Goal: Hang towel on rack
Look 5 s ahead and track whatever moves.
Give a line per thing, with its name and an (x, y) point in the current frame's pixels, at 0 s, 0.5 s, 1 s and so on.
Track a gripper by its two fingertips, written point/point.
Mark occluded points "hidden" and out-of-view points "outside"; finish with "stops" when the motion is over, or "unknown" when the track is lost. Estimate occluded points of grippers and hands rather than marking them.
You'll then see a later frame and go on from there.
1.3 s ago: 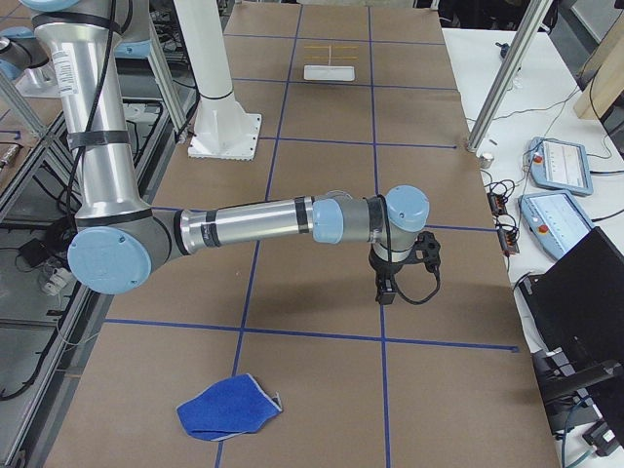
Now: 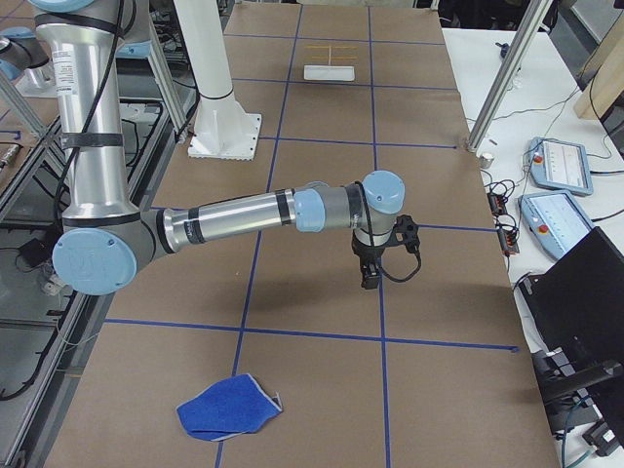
blue towel: (228, 408) (228, 408) (228, 408) (228, 408) (228, 408) (228, 408) (228, 408) (228, 408) (228, 408) (265, 374) (304, 339)
robot's right gripper: (357, 255)/(365, 285) (338, 284)/(343, 315) (317, 327)/(320, 358) (296, 350)/(298, 379) (283, 370)/(283, 397) (282, 375)/(282, 401) (292, 378)/(293, 403) (271, 391)/(271, 418) (265, 395)/(265, 422) (267, 401)/(267, 411) (301, 375)/(301, 376)

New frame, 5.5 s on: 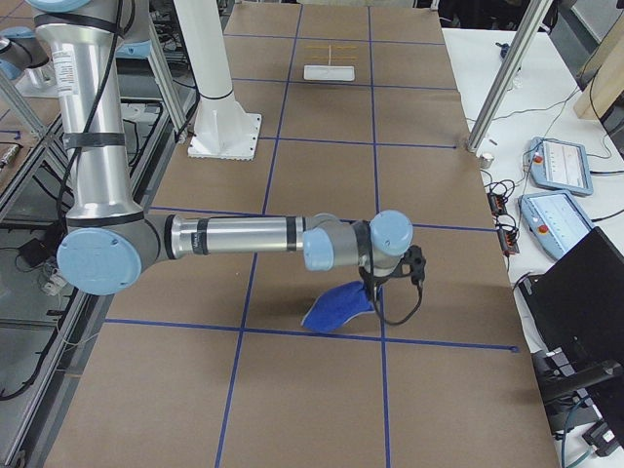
blue towel: (339, 306) (379, 210) (387, 167) (390, 134) (392, 100) (396, 90) (401, 80) (404, 73) (404, 71) stops
robot's left gripper: outside outside (368, 11)/(376, 10) (366, 43)/(376, 42) (362, 58)/(377, 52) (363, 65)/(380, 56) (367, 67)/(386, 56) (372, 71)/(390, 57) (381, 72)/(399, 57) stops
robot's right gripper: (363, 293)/(363, 294) (400, 192)/(400, 193) (404, 133)/(403, 133) (405, 95)/(405, 96) (405, 78)/(404, 78) (410, 65)/(409, 65) (412, 57)/(411, 57) (413, 50)/(413, 51) (414, 47)/(414, 47) (414, 45)/(414, 45) (411, 42)/(411, 43)

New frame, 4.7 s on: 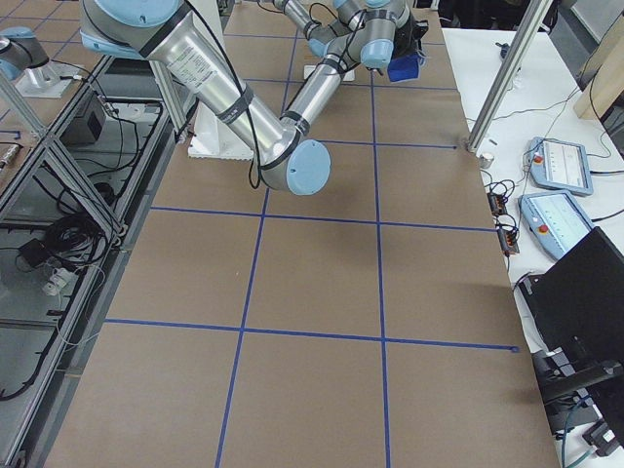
blue towel: (404, 67) (401, 69) (398, 71) (388, 71) (370, 67) (351, 64) (339, 60) (333, 56) stops
robot's left gripper: (384, 74)/(401, 58) (385, 74)/(400, 60) (394, 68)/(397, 65) (395, 66)/(395, 66) (389, 64)/(389, 64) (371, 51)/(371, 51) (349, 34)/(349, 33) (343, 32)/(343, 32) stops
robot's right gripper: (414, 44)/(413, 44) (408, 42)/(408, 43) (407, 45)/(406, 45) (411, 53)/(396, 59) (412, 69)/(386, 83) (407, 87)/(384, 104) (406, 98)/(384, 117) (405, 102)/(384, 121) stops

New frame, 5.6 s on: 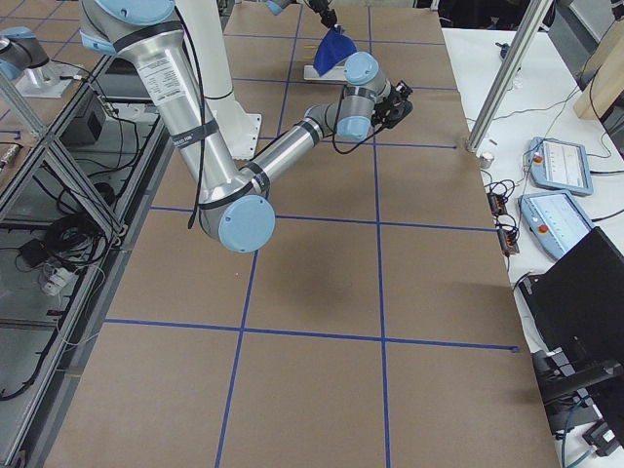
robot's left gripper: (338, 33)/(339, 33) (335, 34)/(340, 30) (336, 31)/(342, 27) (346, 17)/(347, 21) outside/(353, 3) outside outside stops
robot's right gripper: (406, 103)/(384, 123) (405, 105)/(384, 124) (408, 109)/(388, 130) (412, 142)/(395, 166) (400, 190)/(389, 218) (367, 241)/(366, 272) (345, 279)/(354, 309) (349, 270)/(361, 299) (358, 253)/(370, 282) (361, 249)/(373, 277) (361, 239)/(375, 267)

